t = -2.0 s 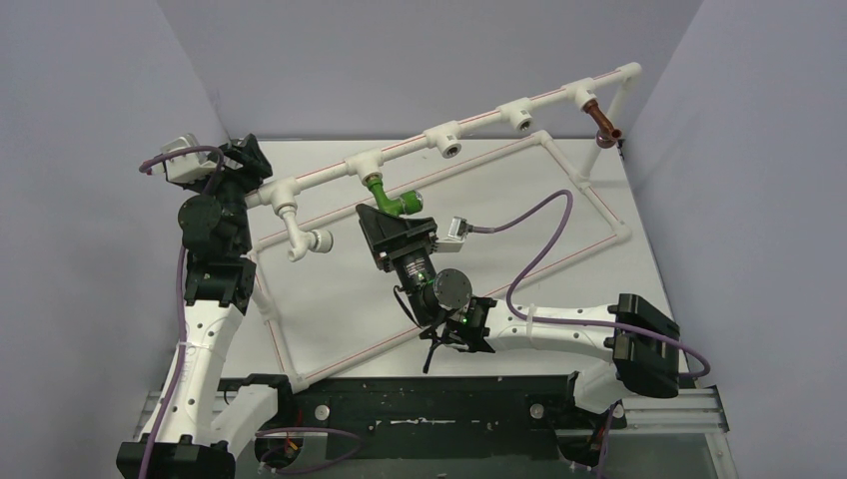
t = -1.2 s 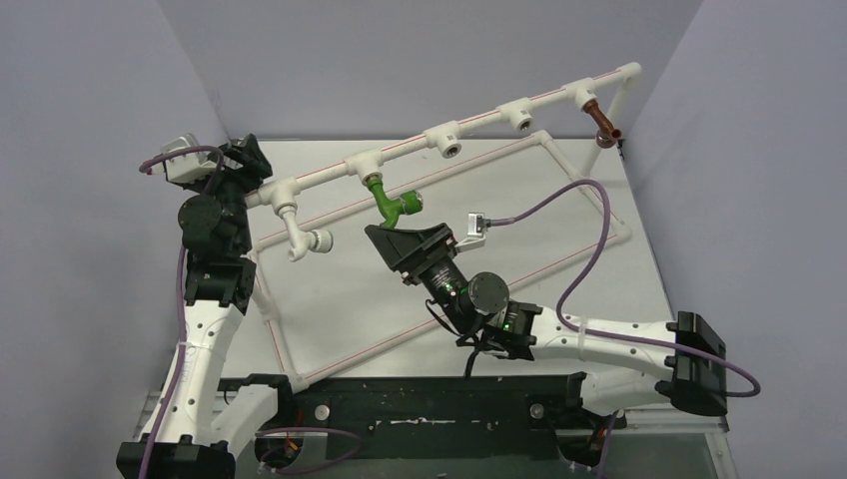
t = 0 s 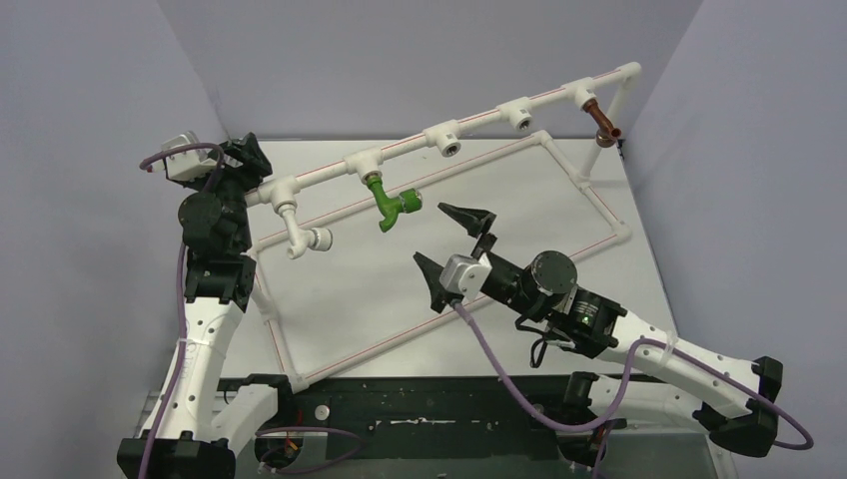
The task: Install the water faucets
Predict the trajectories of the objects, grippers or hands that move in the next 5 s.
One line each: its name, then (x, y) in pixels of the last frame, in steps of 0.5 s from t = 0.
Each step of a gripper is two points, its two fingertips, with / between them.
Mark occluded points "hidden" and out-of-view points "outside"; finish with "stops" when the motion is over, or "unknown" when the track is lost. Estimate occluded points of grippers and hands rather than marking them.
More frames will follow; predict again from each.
robot's right gripper: (415, 253)/(438, 204) (395, 238)/(403, 203) (386, 222)/(387, 202) (384, 207)/(385, 202) (380, 209)/(387, 201) (380, 208)/(394, 202) (376, 205)/(395, 203) (373, 202)/(397, 203) (357, 214)/(404, 199) (370, 206)/(410, 183) (373, 210)/(398, 195)

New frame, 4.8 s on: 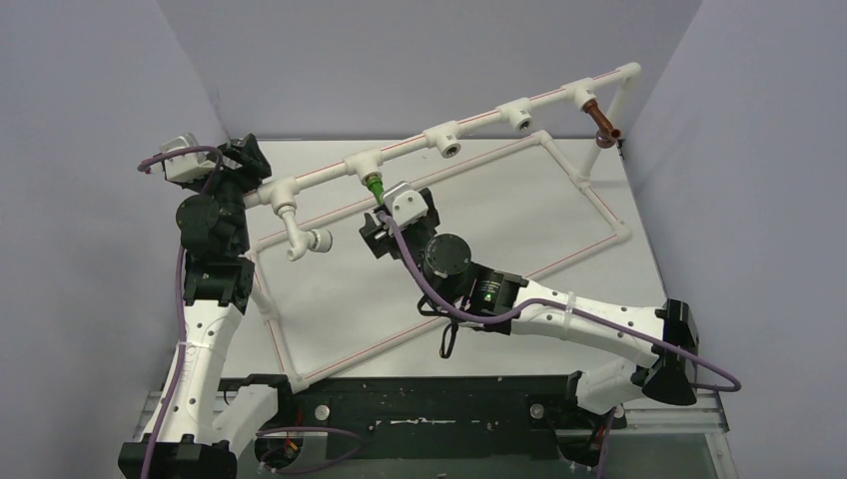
robot's right gripper: (369, 212)/(399, 193) (378, 206)/(390, 199) (373, 205)/(386, 200) (371, 206)/(387, 202) (373, 203)/(387, 204) (372, 201)/(386, 204) (361, 207)/(395, 208) (368, 213)/(406, 207) (371, 210)/(396, 207) (373, 205)/(385, 205) (372, 204)/(381, 208)

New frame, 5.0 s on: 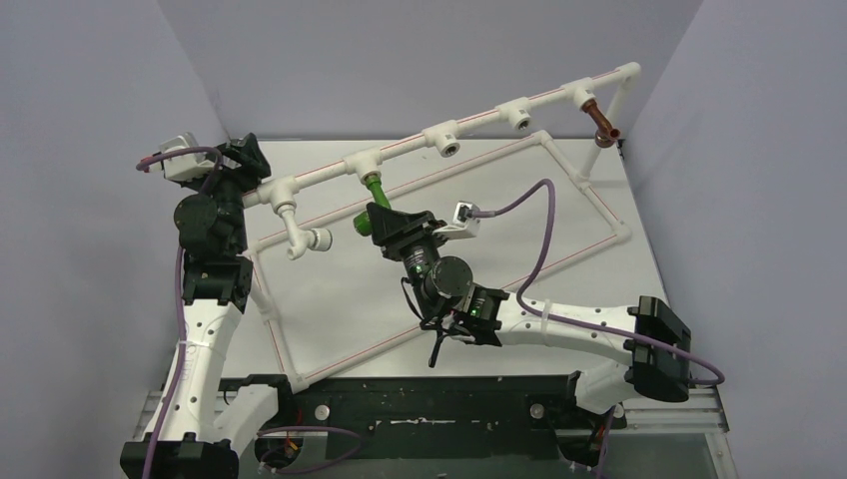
robot's right gripper: (372, 204)/(380, 208) (372, 199)/(373, 207) (373, 198)/(370, 208) (380, 200)/(374, 224) (395, 224)/(398, 237) (410, 234)/(438, 218) (400, 264)/(434, 207) (385, 261)/(398, 216) (375, 233)/(383, 201) (370, 219)/(376, 199) (372, 206)/(377, 199)

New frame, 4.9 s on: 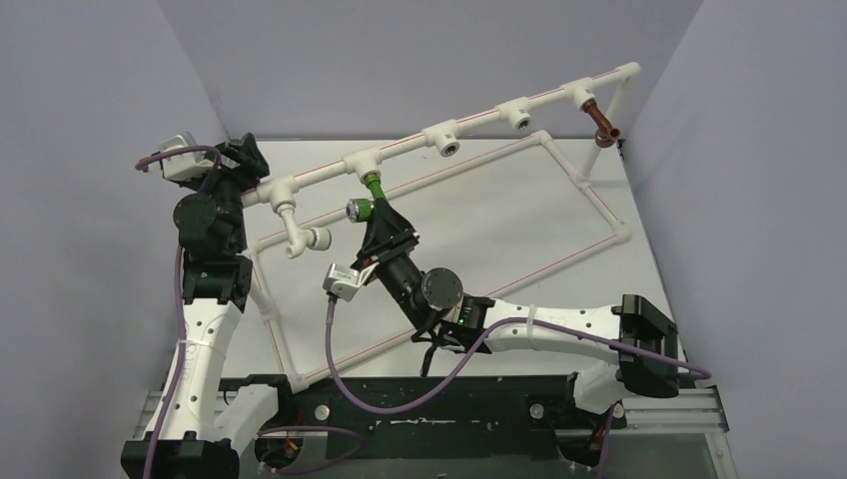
green faucet: (373, 204) (376, 200) (383, 199) (389, 200) stops
robot's right gripper: (373, 206)/(376, 199) (374, 203)/(386, 197) (379, 200)/(393, 199) (383, 200)/(392, 204) (385, 201)/(387, 208) (386, 202)/(385, 212) (370, 222)/(372, 247) (390, 223)/(404, 240) (395, 235)/(432, 218) (395, 252)/(422, 208) (392, 237)/(397, 206)

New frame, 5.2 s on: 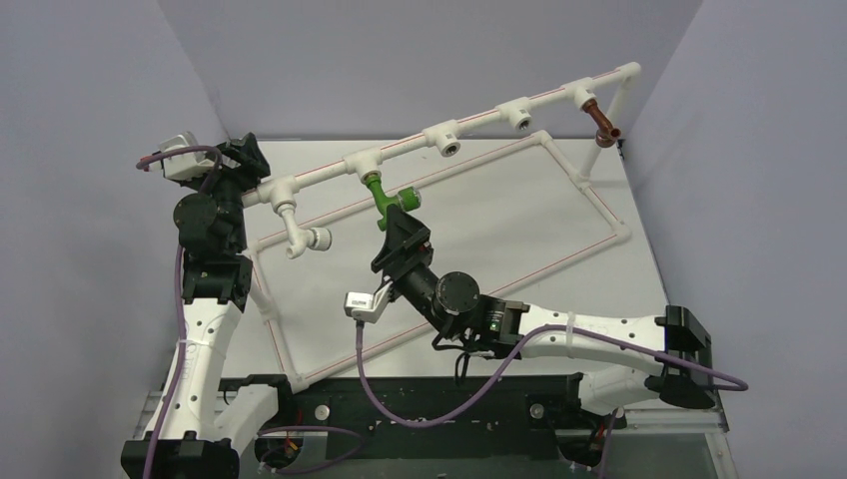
green faucet: (392, 202) (392, 202) (391, 203) (387, 204) (381, 205) (377, 206) stops
robot's right gripper: (388, 232)/(387, 207) (385, 210)/(385, 195) (383, 206)/(384, 199) (377, 205)/(388, 198) (375, 206)/(386, 205) (379, 205)/(384, 210) (379, 202)/(377, 209) (381, 204)/(373, 224) (381, 211)/(376, 235) (402, 215)/(418, 226) (422, 210)/(462, 204)

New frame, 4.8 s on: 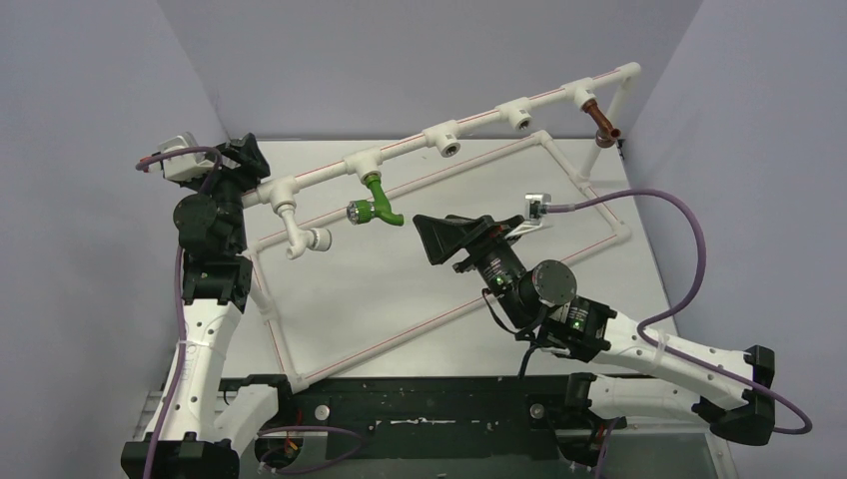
green faucet: (373, 204) (373, 204) (373, 204) (373, 204) (373, 204) (373, 204) (373, 203) (381, 199) (389, 199) stops
robot's right gripper: (416, 216)/(448, 215) (412, 228)/(458, 197) (400, 247)/(432, 196) (381, 244)/(394, 204) (372, 228)/(383, 198) (373, 205)/(378, 195) (371, 204)/(382, 195) (373, 202)/(391, 196) (383, 200)/(394, 203) (384, 201)/(386, 209) (385, 203)/(385, 211)

